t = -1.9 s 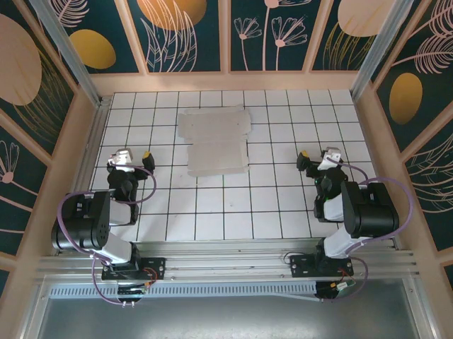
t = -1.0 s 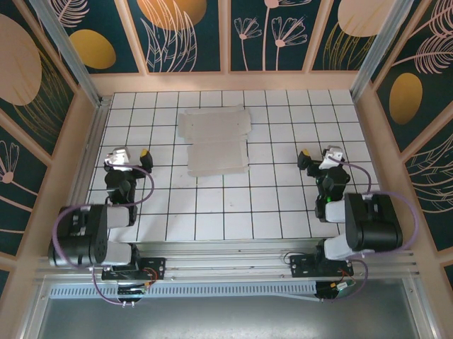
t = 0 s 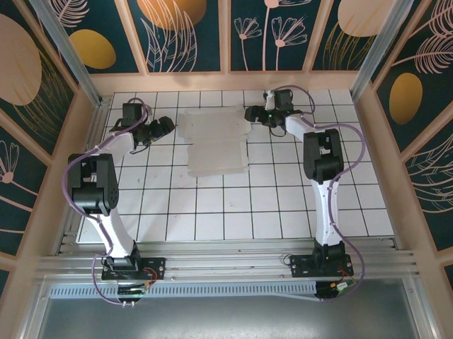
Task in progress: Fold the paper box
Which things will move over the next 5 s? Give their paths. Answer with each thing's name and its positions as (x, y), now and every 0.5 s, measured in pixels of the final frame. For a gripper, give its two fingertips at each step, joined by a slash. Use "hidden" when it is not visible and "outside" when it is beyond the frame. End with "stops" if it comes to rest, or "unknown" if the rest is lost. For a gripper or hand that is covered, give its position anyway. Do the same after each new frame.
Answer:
white and blue paper box: (215, 141) (215, 141) (226, 150) (226, 145) (228, 144) (232, 151) (238, 155) (241, 152) stops
robot's left gripper: (157, 135)/(171, 126) (156, 134)/(172, 125) (170, 116)/(186, 114) (193, 113)/(198, 117) (198, 117)/(199, 117) (215, 122)/(215, 122) (221, 124)/(221, 124) (224, 125)/(224, 125) (205, 110)/(212, 113) (209, 132)/(212, 130) (216, 134)/(219, 130)
robot's right gripper: (246, 115)/(260, 119) (244, 118)/(247, 119) (250, 115)/(250, 115) (250, 109)/(251, 109) (250, 109)/(253, 108) (257, 97)/(265, 106) (240, 113)/(246, 125) (242, 116)/(243, 119) (245, 120)/(245, 121) stops

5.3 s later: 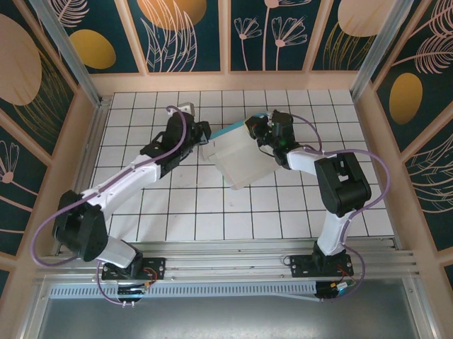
white and blue paper box: (241, 149) (242, 149) (242, 148) (243, 147) (243, 144) (243, 140) (244, 139) (245, 139) stops
robot's left gripper: (198, 127)/(205, 126) (197, 140)/(209, 144) (205, 149)/(205, 149) (204, 147)/(204, 147) (202, 145)/(202, 145) (194, 139)/(201, 140) (211, 134)/(212, 129) (209, 133)/(209, 130) (216, 130)/(216, 127) (221, 129)/(222, 125) (211, 132)/(213, 128)
robot's right gripper: (246, 122)/(246, 122) (245, 120)/(245, 121) (244, 119)/(246, 123) (225, 124)/(229, 131) (225, 127)/(225, 127) (228, 122)/(228, 123) (229, 122)/(229, 122) (230, 122)/(230, 122) (232, 121)/(232, 121) stops

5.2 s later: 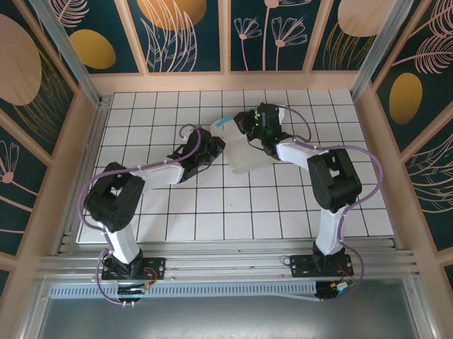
white and blue paper box: (249, 138) (254, 138) (258, 138) (263, 138) (263, 139) (264, 147) (264, 147) (259, 138) (256, 140) stops
robot's left gripper: (218, 145)/(221, 142) (220, 136)/(225, 133) (221, 137)/(227, 134) (228, 139)/(234, 135) (222, 152)/(230, 149) (205, 120)/(220, 123) (224, 137)/(228, 138) (224, 129)/(224, 129) (221, 124)/(221, 124) stops
robot's right gripper: (235, 118)/(235, 118) (237, 114)/(237, 114) (240, 113)/(240, 113) (244, 111)/(244, 112) (244, 113)/(244, 113) (244, 118)/(244, 118) (243, 118)/(243, 118) (250, 110)/(265, 111) (260, 132)/(266, 113) (264, 120)/(267, 107) (263, 112)/(263, 109)

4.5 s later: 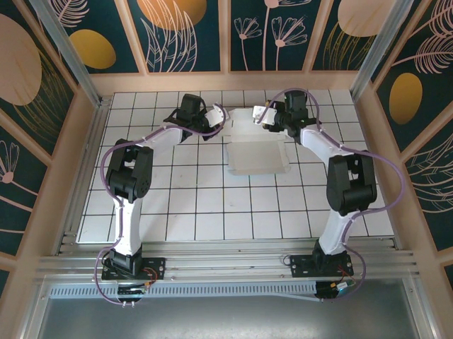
white and blue paper box: (257, 141) (257, 143) (249, 145) (242, 148) (237, 149) (237, 149) (238, 149) (239, 149) (239, 150) stops
robot's left gripper: (221, 125)/(221, 125) (221, 126)/(221, 126) (206, 128)/(215, 136) (204, 143)/(212, 140) (200, 137)/(210, 134) (208, 138)/(212, 138) (208, 138)/(211, 138) (212, 139)/(213, 139) (213, 138)/(218, 141) (217, 141)/(223, 146) (198, 127)/(209, 131)
robot's right gripper: (264, 120)/(267, 107) (263, 112)/(263, 109) (260, 115)/(260, 114) (252, 120)/(252, 120) (253, 122)/(253, 121) (253, 121)/(253, 121) (253, 121)/(253, 121) (253, 122)/(253, 122) (253, 122)/(253, 122) (254, 124)/(255, 124) (253, 127)/(253, 127)

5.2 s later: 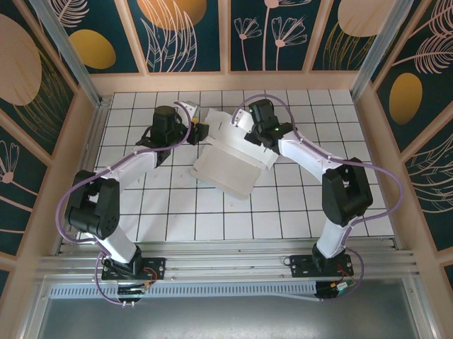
white and blue paper box: (236, 153) (236, 160) (239, 162) stops
robot's left gripper: (197, 120)/(207, 125) (205, 119)/(212, 129) (209, 115)/(215, 127) (213, 124)/(214, 126) (217, 128)/(219, 130) (207, 133)/(214, 138) (198, 125)/(207, 132) (209, 130)/(210, 131) (212, 133)/(217, 137) (214, 135)/(214, 135) (220, 140)/(225, 143)
robot's right gripper: (252, 126)/(252, 126) (250, 130)/(250, 129) (248, 130)/(248, 130) (249, 130)/(249, 130) (248, 133)/(248, 133) (250, 136)/(250, 136) (248, 133)/(248, 133) (248, 133)/(248, 133) (249, 135)/(249, 134) (250, 136)/(250, 135) (250, 139)/(250, 138)

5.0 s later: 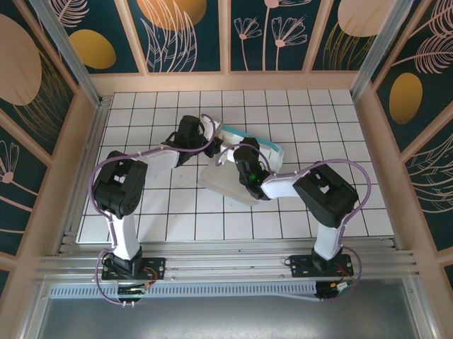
robot's left gripper: (220, 139)/(224, 142) (215, 138)/(225, 145) (188, 130)/(200, 139) (185, 118)/(195, 128) (201, 127)/(206, 138) (209, 133)/(212, 143) (216, 135)/(219, 143) (220, 138)/(223, 141) (219, 136)/(223, 140) stops

